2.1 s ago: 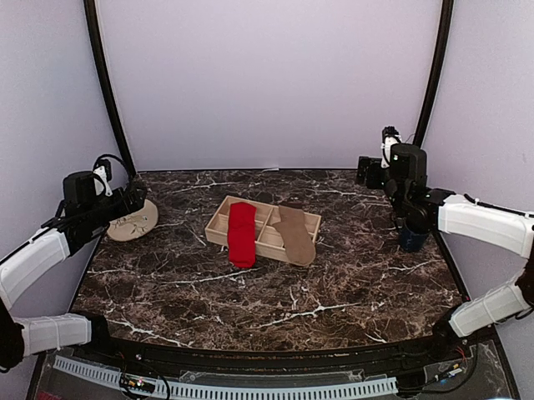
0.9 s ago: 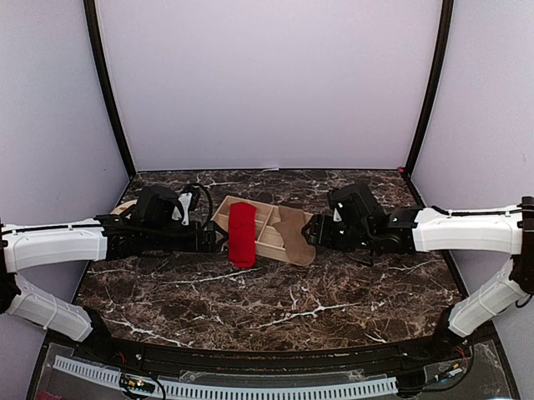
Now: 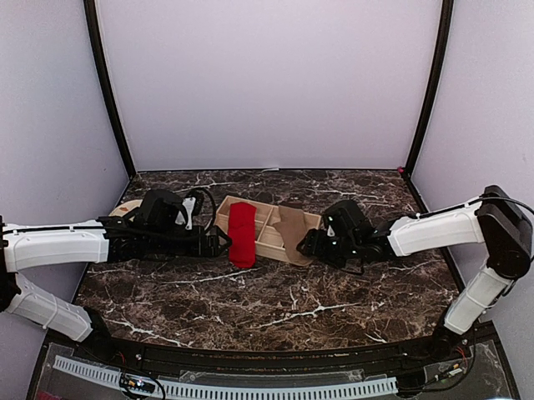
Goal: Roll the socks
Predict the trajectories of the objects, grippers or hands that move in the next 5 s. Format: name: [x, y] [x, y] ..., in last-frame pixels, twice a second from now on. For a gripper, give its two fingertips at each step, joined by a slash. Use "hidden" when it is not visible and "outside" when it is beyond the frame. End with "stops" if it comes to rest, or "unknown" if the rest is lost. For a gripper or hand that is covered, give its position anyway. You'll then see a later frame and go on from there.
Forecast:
brown sock: [295, 236] [295, 236] [295, 236] [295, 241] [292, 254] [305, 285] [310, 292] [313, 294] [315, 296] [317, 299] [319, 303]
robot's left gripper: [203, 242]/[231, 242] [204, 244]/[232, 243] [203, 244]/[231, 243] [203, 244]/[231, 243] [203, 243]/[231, 241] [231, 260]/[259, 268] [275, 262]/[302, 276] [288, 274]/[312, 289] [283, 270]/[309, 283] [291, 273]/[313, 281] [307, 278]/[317, 281]
robot's right gripper: [298, 247]/[318, 256] [300, 251]/[312, 257] [304, 246]/[313, 251] [307, 250]/[307, 250] [288, 275]/[289, 275] [327, 333]/[327, 333] [330, 333]/[330, 334] [333, 330]/[333, 330] [336, 329]/[336, 329] stops

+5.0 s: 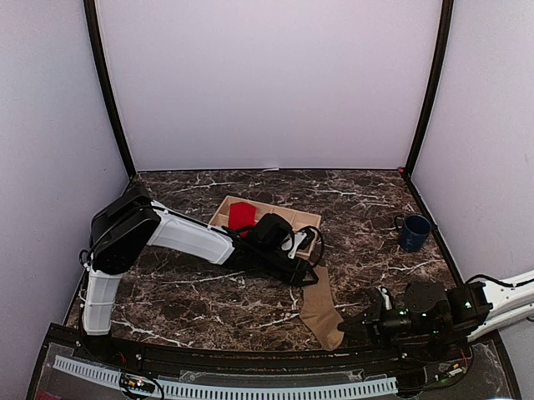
brown sock: [319, 302] [315, 305] [298, 307] [288, 303] [288, 302] [284, 297] [281, 293] [278, 290] stops
robot's left gripper: [307, 278]/[317, 281] [303, 286]/[304, 286] [279, 291]/[280, 291] [266, 291]/[269, 291] [260, 291]/[276, 291] [254, 291]/[267, 292] [250, 294]/[261, 295] [240, 291]/[251, 292] [237, 287]/[248, 289] [240, 282]/[253, 285] [240, 286]/[254, 290]
robot's right gripper: [339, 327]/[339, 327] [342, 327]/[342, 327] [328, 314]/[328, 314] [318, 306]/[318, 307] [309, 299]/[310, 300] [291, 279]/[292, 280] [279, 267]/[280, 268] [268, 265]/[269, 266] [265, 262]/[270, 270] [272, 256]/[281, 267] [292, 288]/[303, 298]

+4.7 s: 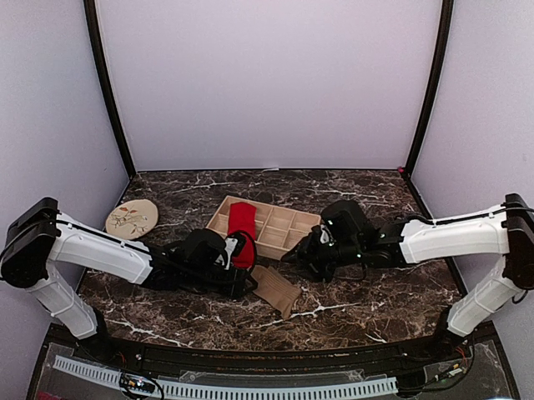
brown sock: [275, 289] [274, 289] [274, 289] [274, 289] [274, 289] [294, 298] [301, 304] stops
robot's left gripper: [243, 282]/[256, 285] [240, 287]/[254, 291] [239, 286]/[254, 291] [240, 283]/[254, 288] [241, 279]/[257, 284] [241, 272]/[256, 278] [251, 283]/[266, 293] [258, 294]/[274, 305] [268, 292]/[279, 299] [278, 296]/[280, 298] [281, 295]/[282, 295]
robot's right gripper: [282, 260]/[292, 271] [291, 291]/[302, 301] [284, 296]/[295, 306] [283, 298]/[288, 304] [290, 302]/[290, 302] [314, 300]/[315, 300] [326, 311]/[335, 310] [325, 308]/[337, 308] [321, 305]/[333, 305] stops

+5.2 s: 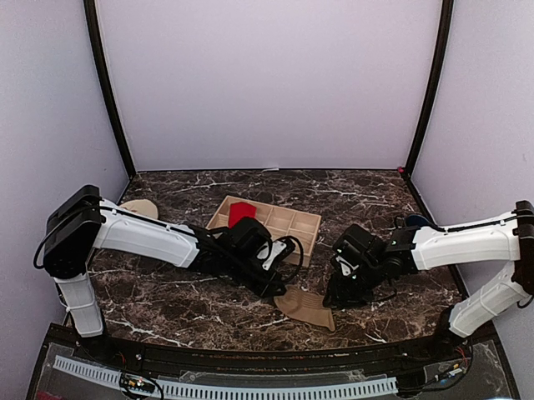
brown sock: [305, 306] [305, 305] [304, 306] [303, 306] [302, 307] [301, 306] [300, 305] [300, 305] [302, 304] [299, 297] [297, 294]
robot's left gripper: [283, 292]/[284, 292] [285, 290]/[286, 291] [280, 293]/[282, 294] [278, 291]/[280, 293] [276, 290]/[278, 291] [276, 290]/[278, 291] [276, 289]/[277, 290] [272, 286]/[278, 289] [258, 279]/[271, 285] [269, 272]/[280, 281] [283, 292]/[293, 301]
robot's right gripper: [324, 304]/[337, 305] [322, 303]/[336, 304] [321, 313]/[335, 315] [315, 318]/[329, 322] [323, 320]/[335, 325] [313, 322]/[322, 328] [321, 327]/[322, 328] [322, 325]/[322, 325] [330, 315]/[331, 315] [326, 291]/[326, 291] [329, 290]/[329, 290]

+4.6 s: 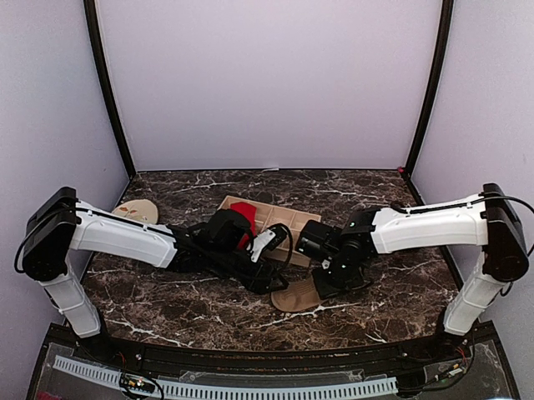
robot's left gripper: [276, 277]/[286, 286] [285, 290]/[296, 297] [282, 295]/[290, 298] [282, 295]/[290, 298] [282, 295]/[290, 297] [282, 295]/[290, 298] [278, 290]/[287, 292] [288, 270]/[298, 271] [289, 280]/[300, 281] [290, 280]/[304, 280] [296, 277]/[300, 277]
robot's right gripper: [330, 293]/[330, 293] [328, 292]/[328, 292] [320, 295]/[321, 295] [312, 298]/[321, 295] [307, 303]/[316, 301] [304, 307]/[312, 306] [303, 302]/[311, 302] [298, 300]/[306, 300] [295, 297]/[303, 298] [292, 299]/[299, 300] [291, 299]/[298, 301]

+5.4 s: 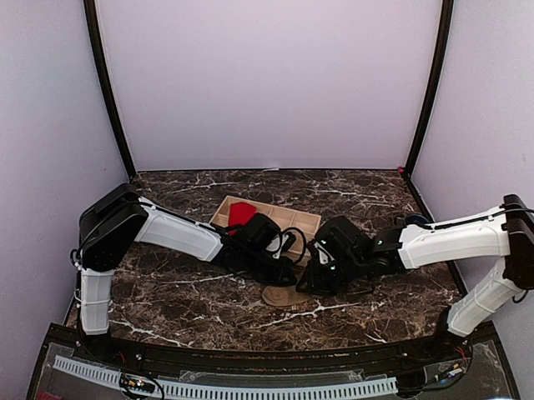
brown sock: [293, 290] [293, 290] [293, 290] [291, 290] [289, 291] [285, 293] [280, 295] [271, 299] [265, 303] stops
robot's left gripper: [294, 282]/[295, 283] [294, 283]/[295, 283] [293, 283]/[294, 283] [292, 284]/[293, 284] [291, 285]/[292, 285] [289, 286]/[290, 286] [278, 288]/[285, 287] [266, 290]/[275, 288] [263, 281]/[275, 278] [268, 282]/[282, 278] [269, 289]/[282, 285]
robot's right gripper: [297, 289]/[305, 290] [315, 280]/[326, 283] [325, 290]/[335, 297] [310, 282]/[318, 290] [307, 289]/[315, 295] [309, 293]/[311, 294] [296, 279]/[297, 280] [295, 295]/[297, 294] [289, 300]/[291, 299] stops

